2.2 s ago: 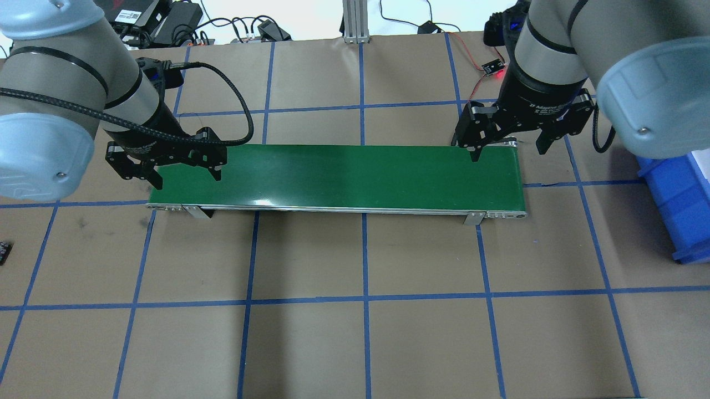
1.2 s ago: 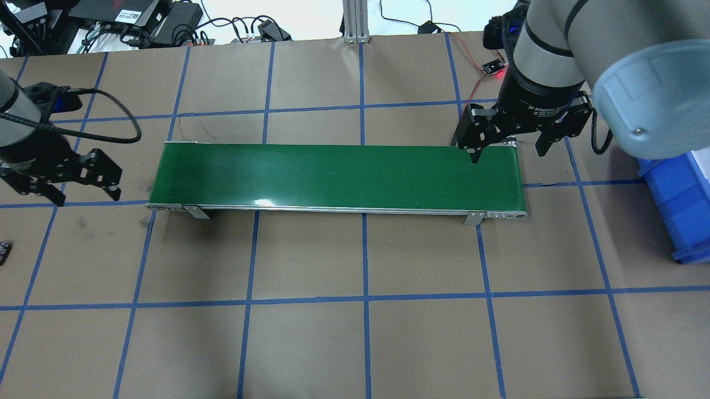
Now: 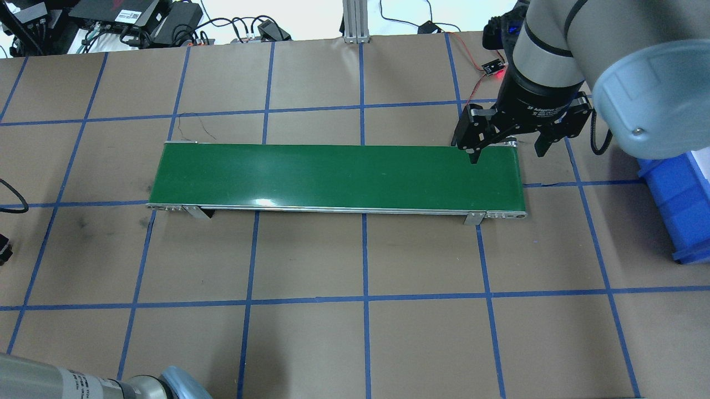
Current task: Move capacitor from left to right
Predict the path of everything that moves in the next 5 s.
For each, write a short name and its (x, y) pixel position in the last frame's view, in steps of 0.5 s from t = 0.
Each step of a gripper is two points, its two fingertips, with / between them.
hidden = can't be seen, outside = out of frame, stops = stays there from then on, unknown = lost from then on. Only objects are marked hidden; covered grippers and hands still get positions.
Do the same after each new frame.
black cylindrical capacitor: (3, 253) (3, 253) hidden hidden hidden (3, 213) (82, 174) (137, 165) (152, 157) (164, 159) (170, 165)
robot's left gripper: outside/(9, 256) outside/(2, 259) outside/(9, 262) outside/(13, 264) outside outside/(5, 221) (81, 180)/(97, 182) (133, 172)/(148, 172) (147, 166)/(160, 166) (163, 168)/(175, 167) (162, 174)/(175, 172)

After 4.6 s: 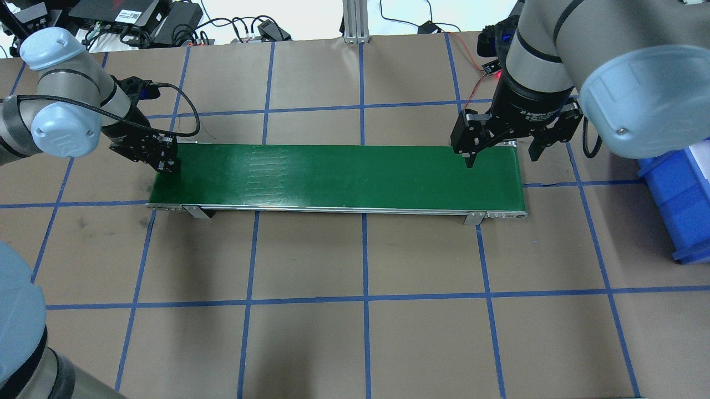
black cylindrical capacitor: (166, 160) (171, 166) (181, 170) (206, 170) (221, 171) (239, 171) (258, 171) (277, 171) (296, 171) (315, 172) (335, 172)
robot's left gripper: (163, 169)/(176, 168) (161, 174)/(175, 173) (144, 169)/(185, 166) (109, 173)/(156, 173) (75, 177)/(128, 180) (77, 177)/(130, 180) (87, 176)/(140, 177) (86, 194)/(140, 193) stops
robot's right gripper: (470, 162)/(530, 156) (471, 163)/(530, 157) (464, 144)/(521, 138) (460, 146)/(515, 140) (453, 148)/(503, 142) (446, 152)/(493, 147) (444, 141)/(491, 137) (443, 149)/(489, 145) (441, 151)/(486, 147) (437, 152)/(482, 151) (429, 154)/(474, 156)

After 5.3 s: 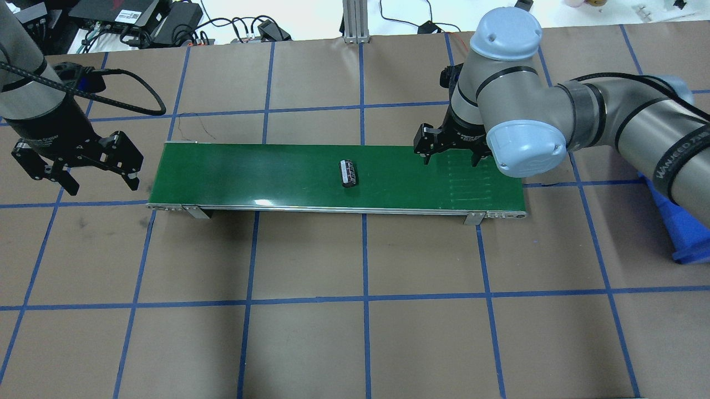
black cylindrical capacitor: (348, 173) (368, 173) (387, 174) (406, 174) (426, 175) (446, 175) (468, 173) (581, 119) hidden hidden hidden
robot's left gripper: (79, 191)/(135, 186) (77, 185)/(133, 180) (71, 185)/(128, 180) (39, 187)/(99, 186) (42, 169)/(99, 167) (45, 163)/(102, 160) (44, 162)/(101, 160) (45, 150)/(102, 148) (42, 148)/(100, 145) (79, 141)/(134, 138) (119, 141)/(174, 141)
robot's right gripper: (428, 159)/(472, 161) (423, 159)/(466, 162) (408, 165)/(451, 168) (406, 168)/(449, 171) (412, 171)/(453, 171) (427, 175)/(462, 171) (457, 180)/(472, 178) (568, 125)/(586, 120) outside outside outside

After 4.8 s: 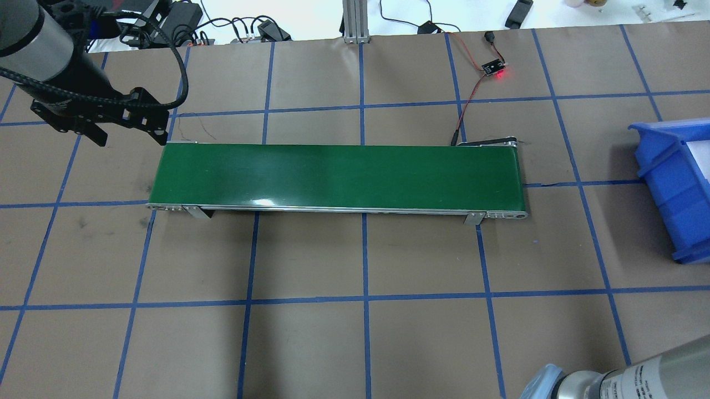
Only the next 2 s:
robot's left gripper: (109, 141)/(165, 140) (135, 135)/(190, 140) (133, 131)/(189, 138) (128, 131)/(185, 138) (103, 130)/(164, 140)
robot's right gripper: outside (697, 115)/outside (583, 108)/(639, 99) (500, 117)/(559, 112) (490, 120)/(549, 115)

